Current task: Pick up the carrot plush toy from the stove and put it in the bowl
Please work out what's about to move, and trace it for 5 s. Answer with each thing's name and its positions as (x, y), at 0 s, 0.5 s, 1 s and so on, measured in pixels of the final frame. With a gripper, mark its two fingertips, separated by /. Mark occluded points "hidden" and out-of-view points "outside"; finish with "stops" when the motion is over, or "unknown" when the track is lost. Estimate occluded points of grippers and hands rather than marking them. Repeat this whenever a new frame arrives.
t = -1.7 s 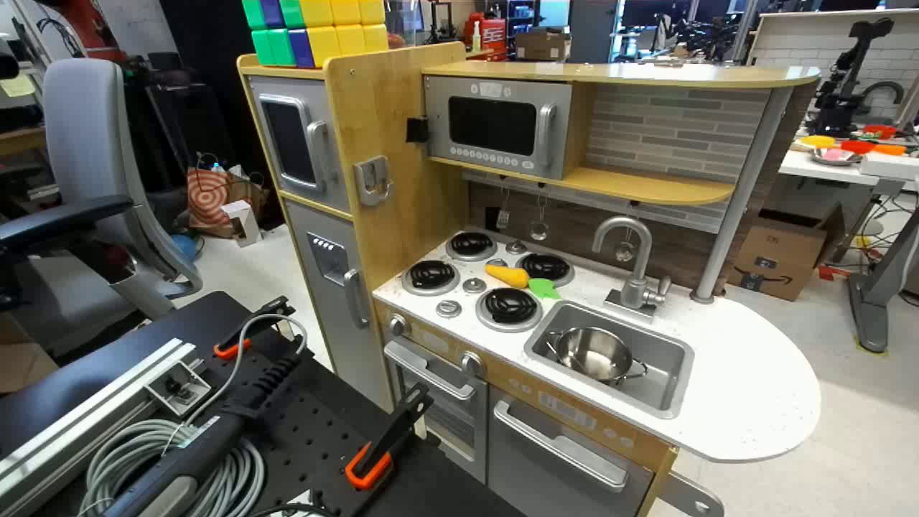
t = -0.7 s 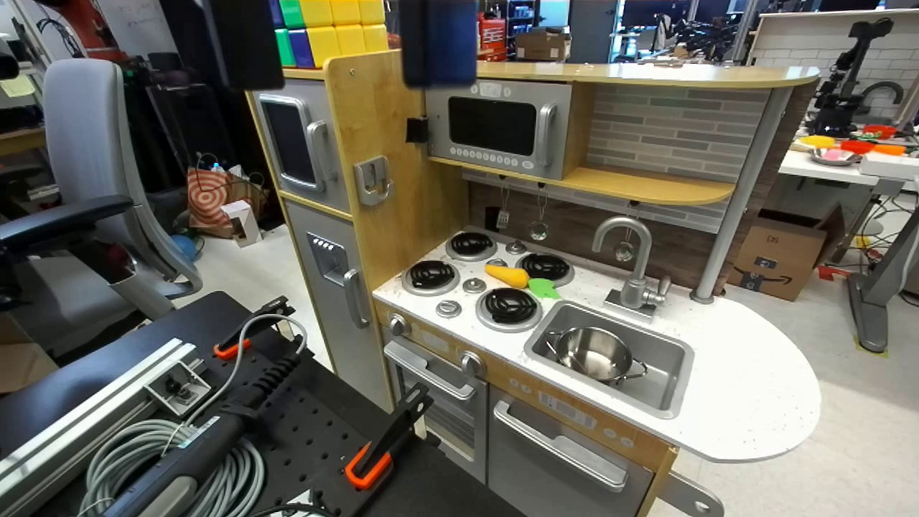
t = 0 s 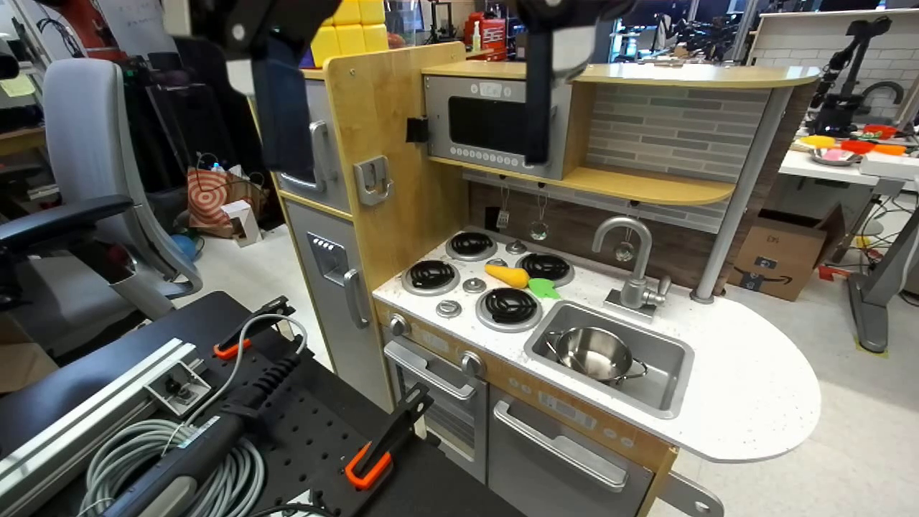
gripper: (534, 164)/(301, 170) (556, 164)/(357, 182) (474, 185)/(352, 188) (459, 152)/(345, 148) (468, 173)/(348, 187) (455, 189)/(338, 204) (458, 180)/(371, 188) (470, 198)/(397, 202) (473, 194)/(402, 199) (511, 224)/(452, 239) (551, 228)/(502, 249)

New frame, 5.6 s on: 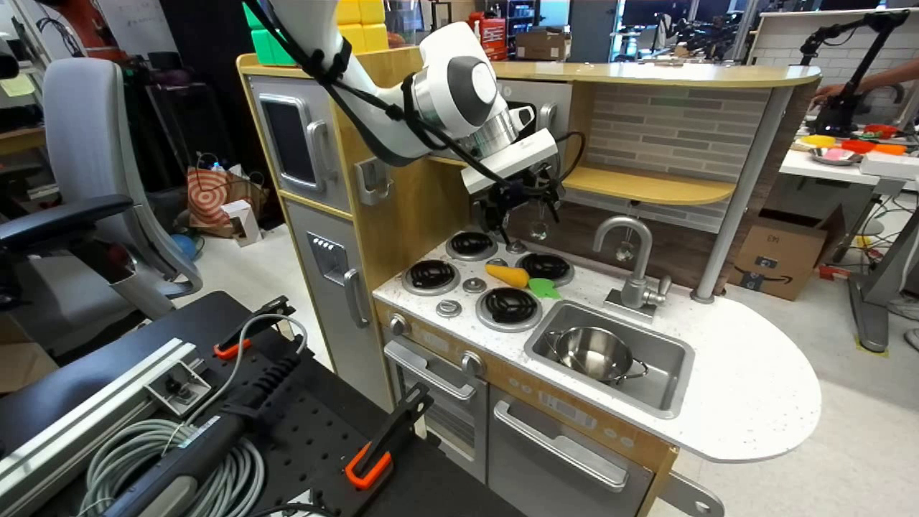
orange carrot plush with green leaves: (521, 280) (521, 280) (521, 280) (521, 280) (521, 280) (521, 280) (521, 280) (521, 280) (544, 287) (587, 301) (630, 315)
gripper: (555, 221)/(511, 242) (550, 223)/(509, 246) (541, 230)/(504, 253) (529, 264)/(493, 286) (526, 264)/(489, 285) (526, 272)/(490, 291) (525, 258)/(491, 277) (532, 256)/(497, 272) (526, 267)/(501, 276) (535, 270)/(529, 272) (623, 278)/(618, 279)

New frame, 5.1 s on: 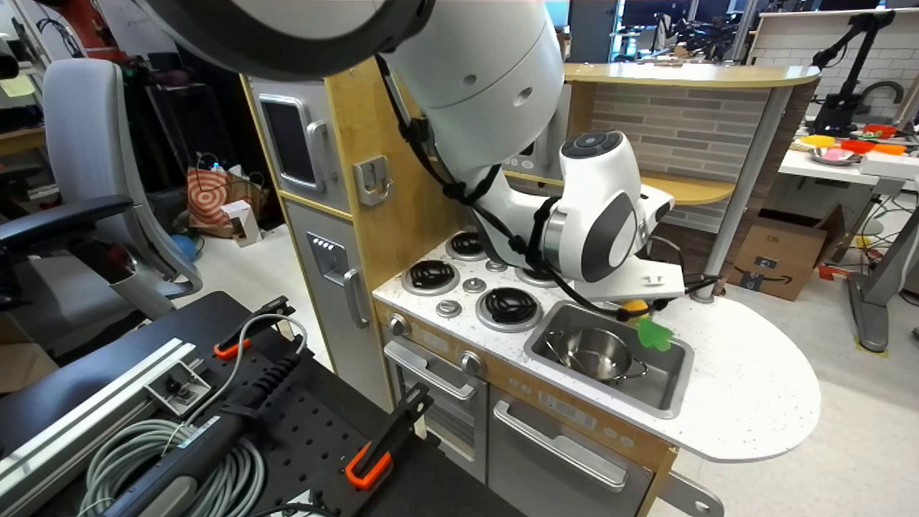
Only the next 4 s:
orange carrot plush with green leaves: (642, 319) (588, 349) (570, 350) (567, 349) (571, 352) (584, 360) (596, 369) stops
gripper: (634, 299)/(629, 299) (578, 330)/(573, 329) (579, 336)/(549, 326) (596, 333)/(551, 315) (578, 336)/(558, 326) (578, 333)/(576, 331) (594, 353)/(591, 351) (610, 350)/(581, 335) (618, 305)/(567, 286)

